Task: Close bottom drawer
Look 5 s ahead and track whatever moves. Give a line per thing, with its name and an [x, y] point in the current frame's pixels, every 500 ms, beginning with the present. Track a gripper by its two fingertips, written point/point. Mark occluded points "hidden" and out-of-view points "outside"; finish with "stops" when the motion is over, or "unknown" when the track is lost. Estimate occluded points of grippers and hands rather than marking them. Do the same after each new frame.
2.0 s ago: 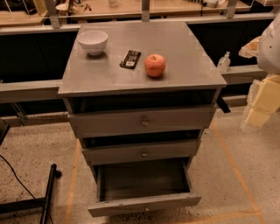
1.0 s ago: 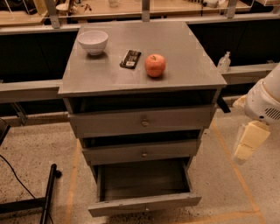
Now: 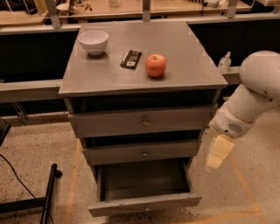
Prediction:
robot gripper with yellow fingers: [210, 170]/[209, 125] [202, 173]/[202, 133] [193, 177]/[195, 141] [187, 187]/[192, 154] [180, 196]/[187, 168] [175, 202]/[182, 172] [170, 208]/[177, 176] [167, 210]/[174, 178] [168, 212]/[175, 181] [169, 214]/[176, 184] [169, 216]/[174, 186]

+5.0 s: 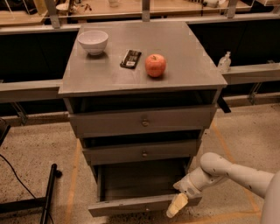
robot gripper with yellow fingers: [169, 216]/[174, 186] [170, 217]/[171, 189] [171, 217]/[171, 191] [172, 217]/[172, 193] [173, 218]/[173, 194] [174, 217]/[174, 198] [173, 213]/[174, 206] [172, 211]/[172, 208] [168, 211]/[168, 209] [162, 212]/[162, 209] [157, 212]/[157, 210]

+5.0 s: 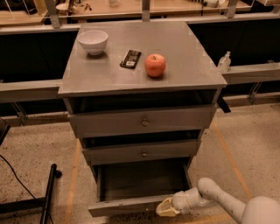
gray wooden bottom drawer: [144, 189] [144, 189] [144, 189] [144, 189] [144, 189] [144, 188] [144, 183] [143, 182] [143, 180] [143, 178] [143, 177]
robot gripper with yellow fingers: [157, 212]/[157, 210] [158, 212]/[159, 209] [157, 211]/[158, 209] [158, 209]/[159, 207] [157, 208]/[158, 207] [157, 207]/[158, 205] [153, 201]/[154, 199] [152, 200]/[152, 198] [148, 195]/[149, 193] [144, 191]/[144, 189] [143, 189]/[143, 187]

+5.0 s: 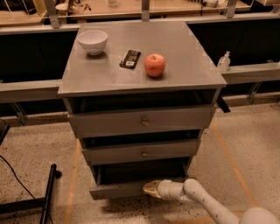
robot gripper with yellow fingers: [143, 189]/[143, 187] [143, 188]/[143, 186] [143, 188]/[143, 186] [143, 188]/[143, 186] [143, 188]/[143, 186] [143, 188]/[143, 186] [143, 188]/[143, 186] [143, 188]/[143, 186] [144, 190]/[145, 186] [146, 192]/[147, 187] [148, 194]/[150, 188]

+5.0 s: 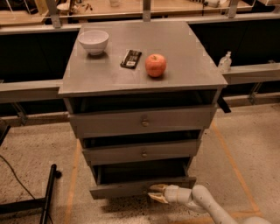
gray wooden bottom drawer: [143, 177] [143, 177] [143, 177] [143, 176] [143, 176] [143, 175] [142, 174] [142, 172] [142, 171] [142, 169] [142, 168]
robot gripper with yellow fingers: [148, 194]/[150, 188] [155, 196]/[156, 194] [158, 198]/[159, 196] [156, 195]/[156, 193] [153, 191]/[154, 189] [151, 188]/[152, 187] [151, 186]/[152, 185] [151, 183]/[151, 181] [150, 180]/[150, 179] [149, 178]/[150, 176] [148, 175]/[149, 173]

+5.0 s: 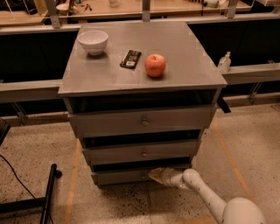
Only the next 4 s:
robot gripper with yellow fingers: [148, 175]/[149, 173] [148, 174]/[149, 172] [147, 174]/[148, 172] [148, 174]/[148, 172] [148, 174]/[148, 172] [148, 174]/[148, 172] [148, 174]/[148, 172] [153, 184]/[154, 182] [158, 194]/[159, 192]

